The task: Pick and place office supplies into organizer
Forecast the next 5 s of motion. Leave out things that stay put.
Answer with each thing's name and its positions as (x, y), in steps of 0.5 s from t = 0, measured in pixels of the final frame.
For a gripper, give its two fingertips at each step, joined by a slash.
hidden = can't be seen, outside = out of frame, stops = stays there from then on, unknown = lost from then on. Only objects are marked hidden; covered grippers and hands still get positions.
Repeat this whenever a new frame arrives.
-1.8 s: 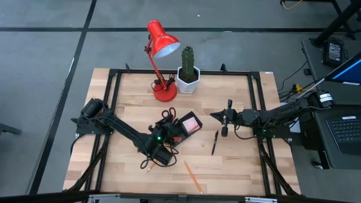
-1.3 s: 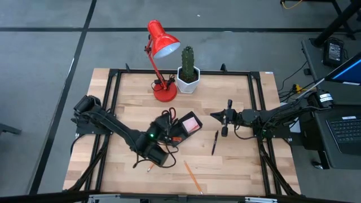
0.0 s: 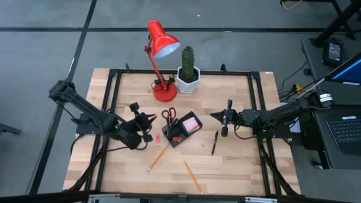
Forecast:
red-handled scissors: (169, 120) (169, 120) (169, 120) (169, 120) (169, 120) (176, 121) stops
robot's left gripper: (156, 115)/(157, 116) (159, 119)/(160, 119) (155, 108)/(156, 111) (159, 108)/(160, 113) (164, 111)/(164, 115) (166, 113)/(166, 118) (167, 113)/(167, 118) (163, 122)/(163, 123) (150, 132)/(150, 132) (139, 130)/(140, 133) (136, 137)/(138, 140)

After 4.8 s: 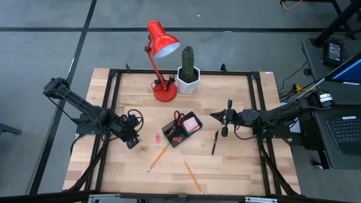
robot's left gripper: (138, 133)/(139, 136) (137, 134)/(138, 138) (139, 138)/(140, 142) (138, 138)/(139, 143) (139, 139)/(141, 143) (140, 138)/(141, 142) (140, 140)/(141, 141) (141, 142)/(141, 142) (144, 141)/(144, 141) (148, 143)/(148, 143) (158, 146)/(158, 146)

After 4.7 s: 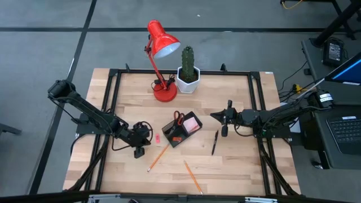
robot's left gripper: (151, 144)/(151, 144) (162, 146)/(162, 146) (175, 142)/(175, 143) (182, 140)/(182, 140) (182, 138)/(182, 138) (181, 142)/(181, 142) (181, 140)/(181, 140) (181, 138)/(181, 138) (181, 136)/(181, 139) (182, 143)/(182, 145) (175, 149)/(175, 149)
robot's right gripper: (210, 115)/(210, 114) (210, 115)/(210, 114) (210, 115)/(210, 114) (210, 116)/(211, 115) (211, 116)/(211, 116) (211, 116)/(211, 116) (211, 116)/(211, 116) (211, 116)/(211, 116) (211, 116)/(211, 116) (210, 121)/(210, 120) (210, 125)/(210, 124)

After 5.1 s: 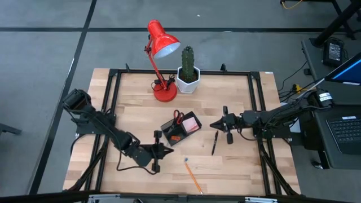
robot's left gripper: (174, 150)/(174, 150) (169, 158)/(169, 158) (154, 146)/(154, 146) (152, 147)/(152, 147) stops
robot's right gripper: (210, 126)/(210, 125) (210, 134)/(210, 134) (199, 149)/(199, 149) (188, 160)/(187, 157) (187, 166)/(185, 161) (186, 160)/(184, 155) (186, 162)/(185, 157) (187, 162)/(186, 159) stops

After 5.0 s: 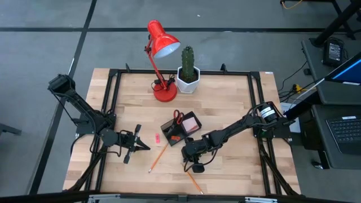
robot's left gripper: (150, 149)/(150, 149) (151, 149)/(150, 149) (151, 147)/(151, 147) (151, 146)/(151, 146) (151, 146)/(151, 146) (151, 146)/(151, 146) (151, 146)/(151, 146) (152, 140)/(152, 140) (150, 136)/(150, 136) stops
robot's right gripper: (185, 161)/(185, 161) (183, 158)/(183, 158) (178, 143)/(178, 143) (179, 136)/(179, 136) (180, 136)/(180, 136) (181, 134)/(181, 134) (179, 135)/(179, 133) (191, 132)/(192, 130) (204, 135)/(205, 133) (214, 140)/(216, 138) (214, 144)/(216, 142)

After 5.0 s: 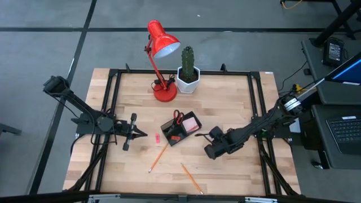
black pen: hidden hidden hidden hidden hidden hidden hidden (199, 138) (188, 134) (178, 128) (169, 127)
robot's right gripper: (214, 144)/(216, 142) (215, 143)/(217, 142) (213, 145)/(215, 144) (213, 145)/(215, 144) (214, 147)/(216, 146) (215, 145)/(216, 145) (213, 143)/(214, 142) (201, 138)/(201, 137) (183, 131)/(183, 131) (176, 127)/(176, 126) (164, 126)/(164, 125)

